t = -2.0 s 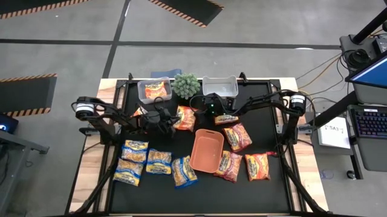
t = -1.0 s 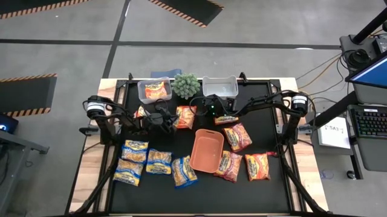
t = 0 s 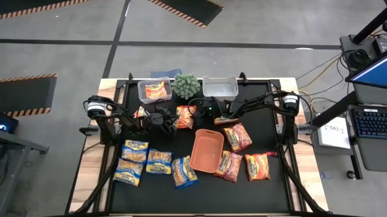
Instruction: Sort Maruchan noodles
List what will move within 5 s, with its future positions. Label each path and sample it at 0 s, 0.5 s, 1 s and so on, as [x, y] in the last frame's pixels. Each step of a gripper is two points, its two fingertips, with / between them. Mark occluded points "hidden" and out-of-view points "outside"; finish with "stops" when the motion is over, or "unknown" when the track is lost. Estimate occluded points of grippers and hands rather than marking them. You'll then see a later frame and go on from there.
orange noodle packet: [184, 117] [184, 117] [184, 117] [184, 116] [186, 113] [198, 112] [205, 107] [201, 106] [192, 100] [181, 94] [170, 87]
dark red noodle packet: [225, 114] [220, 113] [216, 114] stops
left gripper: [179, 116]/[178, 119] [179, 116]/[178, 119] [179, 116]/[177, 120] [177, 115]/[174, 124] [175, 116]/[169, 119] [172, 113]/[167, 117] [171, 111]/[165, 115] [162, 107]/[156, 111] [154, 103]/[150, 109] [148, 100]/[144, 107] [141, 96]/[138, 106]
right gripper: [192, 115]/[198, 126] [186, 115]/[192, 125] [183, 116]/[187, 123] [185, 114]/[187, 118] [191, 107]/[193, 111] [200, 110]/[201, 113] [205, 107]/[206, 110] [201, 106]/[202, 109] [192, 102]/[192, 105] [181, 97]/[182, 100] [171, 92]/[172, 95]

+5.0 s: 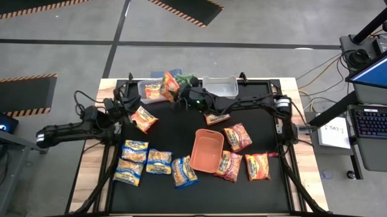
orange noodle packet: [170, 87] [165, 80] [163, 79] [163, 80] [162, 82] [161, 83] stops
left gripper: [141, 96]/[138, 106] [135, 96]/[135, 108] [134, 96]/[134, 108] [134, 96]/[134, 108] [134, 96]/[134, 108] [134, 96]/[134, 108] [136, 96]/[136, 108] [141, 96]/[139, 107] [150, 98]/[145, 107] [159, 97]/[154, 103] [162, 90]/[159, 96]
right gripper: [171, 92]/[172, 95] [163, 86]/[165, 89] [162, 84]/[163, 87] [161, 85]/[163, 88] [161, 86]/[163, 89] [161, 87]/[163, 90] [164, 84]/[161, 93] [167, 82]/[163, 94] [171, 87]/[168, 99] [185, 99]/[185, 111] [198, 106]/[199, 117]

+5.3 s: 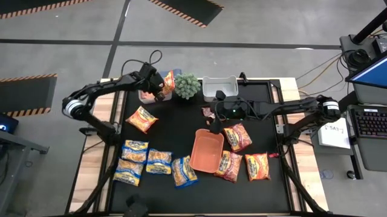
left gripper: [163, 86]/[161, 93] [166, 85]/[163, 92] [166, 85]/[163, 92] [162, 85]/[159, 92] [160, 86]/[157, 92] [157, 86]/[154, 93] [156, 89]/[152, 95] [155, 91]/[151, 97] [155, 92]/[150, 98] [155, 92]/[151, 98] [161, 105]/[157, 110]

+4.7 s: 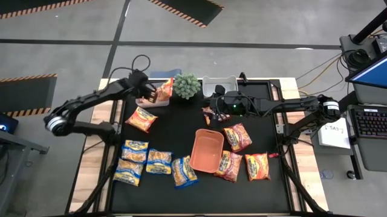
left gripper: [156, 90]/[152, 96] [164, 115]/[160, 119] [166, 133]/[161, 137] [166, 133]/[161, 136] [167, 131]/[162, 135] [168, 129]/[164, 135] [170, 128]/[167, 135] [170, 128]/[168, 135] stops
right gripper: [202, 102]/[204, 113] [206, 107]/[208, 119] [218, 108]/[224, 121] [222, 106]/[228, 119] [224, 107]/[229, 119] [224, 107]/[229, 120] [223, 108]/[227, 120] [221, 108]/[227, 119] [219, 108]/[224, 117] [216, 109]/[220, 115] [214, 110]/[216, 113]

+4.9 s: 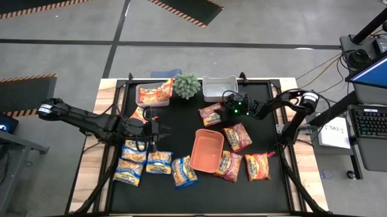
dark red noodle packet: [212, 115] [212, 111] [212, 107] [208, 116] [210, 131] [212, 137] [213, 138] [212, 139] [210, 140] stops
right gripper: [214, 110]/[216, 113] [214, 107]/[216, 109] [215, 103]/[216, 105] [211, 111]/[212, 113] [211, 127]/[214, 129] [212, 134]/[214, 136] [211, 137]/[214, 138] [210, 137]/[213, 139] [206, 137]/[213, 140] [204, 137]/[214, 141] [203, 132]/[214, 138]

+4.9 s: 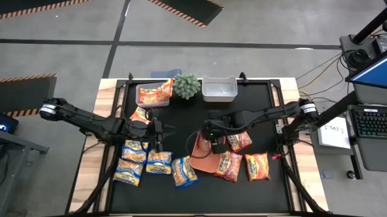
blue and yellow noodle packet: [159, 162] [159, 162] [159, 162] [159, 162] [159, 162] [159, 162] [160, 163] [161, 155] [162, 143] [165, 136] [168, 134]
left gripper: [176, 127]/[175, 133] [169, 124]/[169, 131] [159, 125]/[157, 133] [160, 131]/[153, 138] [161, 140]/[152, 145] [163, 149]/[151, 153] [162, 157]/[152, 159] [158, 152]/[155, 154] [158, 142]/[155, 145] [160, 135]/[158, 138] [162, 133]/[160, 136]
right gripper: [203, 134]/[214, 139] [205, 124]/[212, 131] [208, 111]/[213, 120] [209, 108]/[213, 117] [209, 107]/[213, 116] [209, 107]/[213, 116] [209, 107]/[213, 116] [209, 107]/[213, 116] [209, 107]/[213, 116] [205, 110]/[209, 118] [194, 114]/[199, 122]

